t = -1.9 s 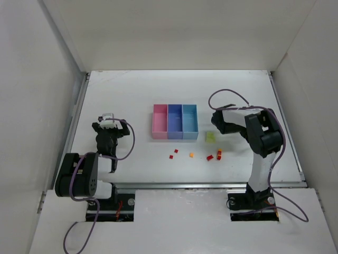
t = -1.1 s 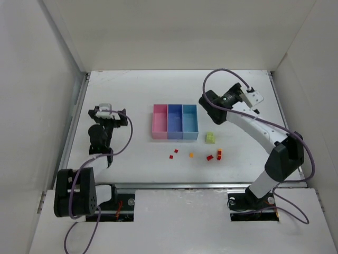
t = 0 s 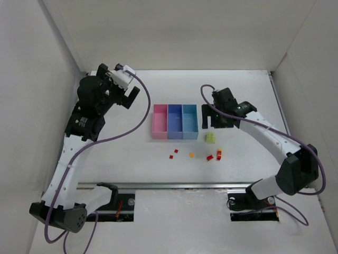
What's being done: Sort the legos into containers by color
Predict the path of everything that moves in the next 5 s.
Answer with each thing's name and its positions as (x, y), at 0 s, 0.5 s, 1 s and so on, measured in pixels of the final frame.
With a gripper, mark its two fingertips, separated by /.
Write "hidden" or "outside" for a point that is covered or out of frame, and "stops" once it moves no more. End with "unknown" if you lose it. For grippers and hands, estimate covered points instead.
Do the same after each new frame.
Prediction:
lime green lego brick: (210, 137) (210, 137) (210, 137) (212, 136) (202, 95) (186, 97) (185, 100) (186, 102) (184, 103) (187, 106) (198, 107)
lime green lego brick: (210, 140) (210, 140) (210, 140) (212, 139) (197, 98) (181, 101) (180, 104) (181, 106) (180, 105) (177, 108) hidden
robot's left gripper: (112, 75)/(134, 90) (117, 87)/(138, 99) (116, 89)/(137, 100) (116, 89)/(137, 101) (147, 90)/(158, 112) (173, 97)/(177, 120) (177, 91)/(183, 113) (180, 93)/(184, 110) (182, 103)/(183, 111) (176, 104)/(177, 111) (165, 106)/(167, 113)
robot's right gripper: (203, 126)/(220, 125) (207, 135)/(217, 135) (205, 137)/(216, 137) (209, 136)/(215, 136) (198, 99)/(203, 99) (182, 103)/(185, 102) (182, 106)/(185, 105) (182, 109)/(185, 108) (180, 110)/(183, 109) (184, 111)/(188, 110) (195, 112)/(200, 113)

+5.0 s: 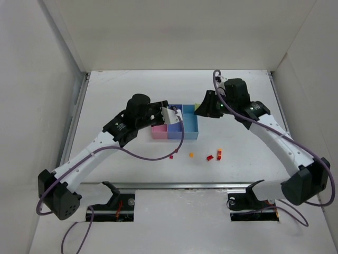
lime green lego brick: (198, 107) (196, 115) (187, 124) (188, 126) stops
robot's left gripper: (165, 106)/(167, 113) (157, 107)/(161, 113) (157, 108)/(161, 114) (165, 108)/(168, 114) (194, 111)/(196, 117) (192, 116)/(195, 121) (188, 112)/(196, 125) (187, 105)/(196, 119) (162, 90)/(178, 109) (162, 101)/(177, 119) (163, 101)/(177, 119)
robot's right gripper: (195, 112)/(200, 113) (192, 117)/(198, 118) (185, 120)/(195, 120) (195, 109)/(206, 111) (229, 107)/(241, 111) (232, 108)/(245, 113) (232, 108)/(244, 113) (228, 114)/(242, 118) (216, 144)/(227, 147) (214, 152)/(224, 154) (218, 154)/(221, 155)

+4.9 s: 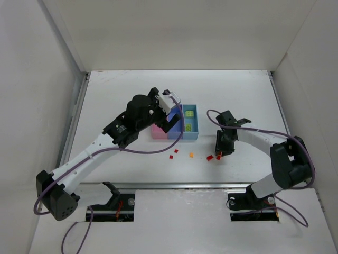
small orange lego piece: hidden (213, 116) (213, 114) (211, 114) (208, 114) (207, 115) (207, 115) (207, 114) (206, 113) (204, 113) (203, 112)
red lego brick with orange layer: (219, 153) (215, 130) (213, 119) (211, 119) (209, 119) (208, 119) (207, 119) (207, 119) (206, 117) (204, 117) (202, 117)
small red lego piece: (218, 158) (215, 134) (214, 124) (212, 123) (209, 124) (208, 123) (208, 123) (208, 123) (206, 122) (204, 122) (202, 121)
robot's left gripper: (163, 101)/(177, 119) (167, 104)/(178, 122) (186, 93)/(194, 109) (203, 105)/(212, 110) (205, 106)/(213, 111) (207, 109)/(212, 112) (205, 110)/(209, 112) (206, 112)/(208, 114) (204, 111)/(206, 112) (202, 110)/(204, 111) (200, 111)/(202, 112)
robot's right gripper: (217, 154)/(222, 155) (217, 146)/(219, 146) (212, 115)/(214, 114) (210, 118)/(212, 117) (207, 118)/(209, 117) (206, 119)/(208, 118) (206, 118)/(208, 117) (206, 118)/(208, 117) (205, 118)/(207, 117) (203, 118)/(205, 117) (202, 118)/(204, 117)

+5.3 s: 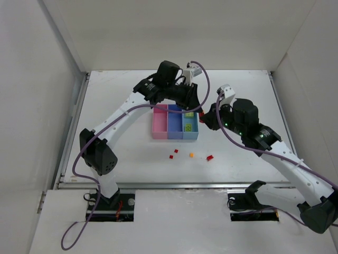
small orange lego piece: (202, 112) (199, 107) (194, 94) hidden hidden (179, 122) (179, 122) hidden hidden hidden (179, 122)
red lego brick with orange layer: (202, 116) (202, 121) (206, 134) (206, 132) (208, 132) (209, 131) (215, 122) (218, 127) (220, 139) (222, 104) (216, 95)
small red lego piece: (202, 121) (203, 126) (207, 139) (207, 137) (208, 136) (209, 136) (214, 127) (218, 131) (220, 143) (220, 108) (213, 102)
robot's left gripper: (200, 109)/(202, 110) (198, 109)/(200, 109) (190, 94)/(193, 95) (175, 108)/(177, 110) (173, 112)/(179, 116) (170, 108)/(179, 115) (191, 101)/(197, 114) (187, 105)/(194, 118) (185, 108)/(192, 120) (191, 99)/(196, 114) (206, 107)/(205, 124)
robot's right gripper: (202, 117)/(203, 116) (200, 118)/(202, 117) (205, 135)/(206, 134) (205, 133)/(207, 132) (206, 132)/(208, 132) (208, 132)/(209, 131) (208, 124)/(209, 123) (219, 134)/(221, 134) (219, 139)/(221, 140) (226, 94)/(228, 94) (215, 97)/(216, 96)

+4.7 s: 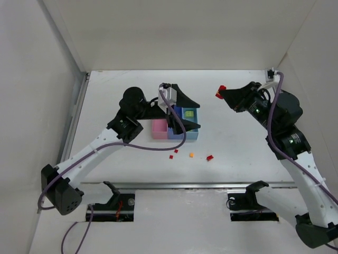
red lego brick with orange layer: (222, 89) (211, 100) (211, 100) (211, 100) (210, 101) stops
small red lego piece: (219, 95) (209, 107) (209, 107) (209, 108) (209, 108) (208, 108) (208, 108) (208, 108) (208, 108) hidden hidden
robot's left gripper: (200, 106)/(200, 124) (210, 107)/(209, 121) (209, 107)/(208, 119) (206, 103)/(206, 114) (208, 105)/(207, 114) (210, 106)/(209, 112) (210, 106)/(210, 111) (210, 107)/(210, 111) (210, 107)/(210, 111) (210, 106)/(210, 112) (210, 104)/(210, 109)
robot's right gripper: (221, 89)/(223, 90) (210, 101)/(212, 100) (210, 101)/(211, 100) (209, 101)/(211, 100) (209, 102)/(210, 101) stops

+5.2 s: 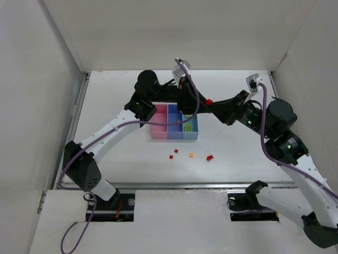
red lego brick with orange layer: (209, 103) (209, 104) (210, 104) (210, 104) (210, 104) (211, 104) (220, 89) (227, 82) (225, 93) (223, 101) (222, 103)
small red lego piece: hidden (208, 110) (208, 110) (208, 110) (208, 110) (209, 111) (209, 114) (200, 113) (186, 107) (176, 103) (175, 103)
robot's left gripper: (211, 104)/(210, 109) (210, 106)/(210, 110) (210, 108)/(209, 114) (209, 109)/(209, 112) (208, 112)/(208, 115) (209, 110)/(209, 112) (209, 111)/(209, 114) (205, 111)/(205, 113) (184, 98)/(186, 101) (173, 101)/(175, 104) (172, 102)/(174, 104)
robot's right gripper: (208, 104)/(209, 103) (208, 105)/(209, 104) (208, 105)/(210, 104) (208, 105)/(210, 104) (209, 107)/(210, 106) (211, 103)/(213, 103) (217, 93)/(219, 92) (228, 77)/(230, 77) (225, 95)/(227, 95) (222, 102)/(224, 102) (221, 104)/(223, 104)

